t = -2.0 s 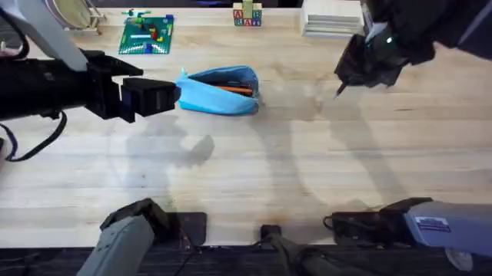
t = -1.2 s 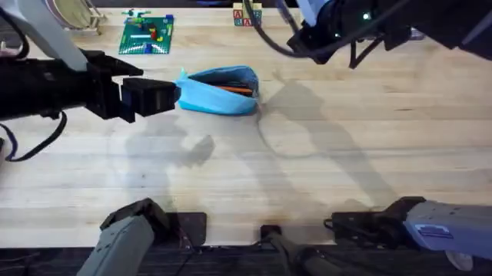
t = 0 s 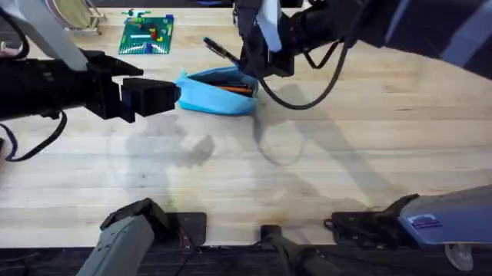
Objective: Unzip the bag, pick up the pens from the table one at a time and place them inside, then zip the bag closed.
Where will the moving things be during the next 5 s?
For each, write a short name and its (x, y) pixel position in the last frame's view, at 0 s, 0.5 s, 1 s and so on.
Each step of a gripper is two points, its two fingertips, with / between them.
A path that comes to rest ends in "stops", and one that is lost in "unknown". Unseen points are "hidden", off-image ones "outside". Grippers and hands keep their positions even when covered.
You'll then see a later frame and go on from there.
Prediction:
black pen: (225, 53) (222, 66) (220, 76) (222, 82) stops
robot's left gripper: (142, 71)/(178, 85) (142, 71)/(178, 85) (142, 71)/(178, 85) (142, 71)/(178, 85) (142, 71)/(178, 85) (142, 71)/(178, 85) (143, 72)/(178, 85) (143, 71)/(178, 86) (148, 77)/(174, 90) (135, 81)/(157, 93) (106, 75)/(134, 92)
robot's right gripper: (238, 64)/(238, 64) (233, 77)/(233, 77) (232, 87)/(232, 87) (232, 103)/(231, 72) (230, 100)/(233, 67) (245, 57)/(268, 22) (259, 66)/(289, 40) (260, 66)/(290, 41) (258, 67)/(291, 41) (240, 22)/outside (199, 35)/(234, 2)

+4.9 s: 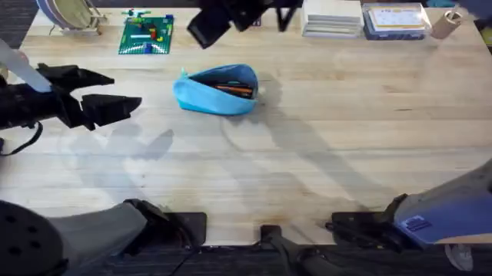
robot's left gripper: (112, 79)/(138, 94) (102, 70)/(131, 89) stops
robot's right gripper: (208, 28)/outside (187, 36)/(225, 7) (163, 33)/(202, 8) (161, 43)/(198, 19) (154, 30)/(195, 13) (161, 40)/(201, 27) (165, 48)/(203, 36) (167, 54)/(204, 42) (162, 56)/(199, 42) (168, 68)/(202, 54) (168, 69)/(202, 55)

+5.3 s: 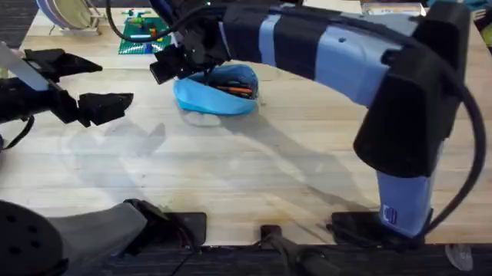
robot's left gripper: (100, 67)/(130, 90) (100, 67)/(130, 90) (100, 67)/(130, 90) (100, 67)/(130, 90) (100, 67)/(130, 90) (105, 70)/(134, 94) (123, 76)/(143, 97) (141, 76)/(158, 99) (164, 58)/(179, 85) (172, 60)/(186, 83) (175, 67)/(187, 88)
robot's right gripper: (171, 73)/(202, 60) (175, 75)/(202, 64) (181, 74)/(197, 68) (189, 72)/(190, 71) (187, 68)/(187, 68) (184, 64)/(184, 64) stops

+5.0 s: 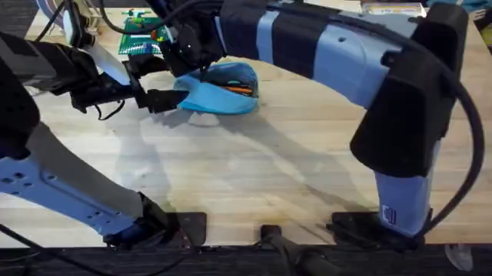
blue zippered pencil bag: (216, 89) (216, 89) (218, 88) (218, 88) (218, 88) (218, 88) (218, 88) (218, 88) (220, 87) (222, 86) (226, 85)
robot's left gripper: (175, 67)/(187, 88) (175, 67)/(187, 88) (181, 77)/(181, 78) (181, 78)/(181, 78) (182, 77)/(182, 77) (182, 77)/(182, 77) stops
robot's right gripper: (184, 64)/(184, 64) (184, 64)/(184, 64) (184, 63)/(184, 63) (185, 64)/(185, 64) (186, 64)/(187, 64) (185, 63)/(185, 63) (192, 73)/(192, 73) (208, 67)/(208, 66) (223, 64)/(223, 64) (232, 64)/(232, 64) (250, 59)/(250, 59)

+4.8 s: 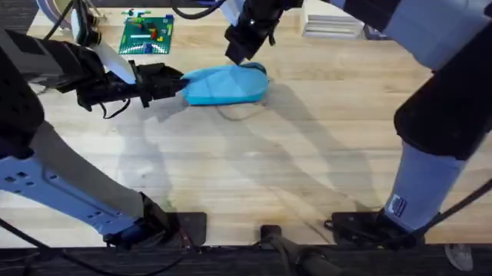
robot's right gripper: (240, 57)/(240, 57) (264, 58)/(264, 58) (272, 61)/(272, 60) (278, 64)/(278, 64) (281, 67)/(281, 67) (309, 72)/(310, 72) (319, 69)/(319, 69) (317, 41)/(317, 41) (318, 17)/(318, 17) (312, 42)/(312, 42) (280, 81)/(316, 65)

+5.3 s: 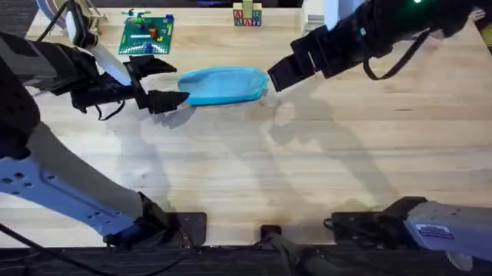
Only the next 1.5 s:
robot's left gripper: (175, 69)/(188, 90) (176, 73)/(188, 92) (161, 58)/(179, 86) (137, 61)/(171, 86)

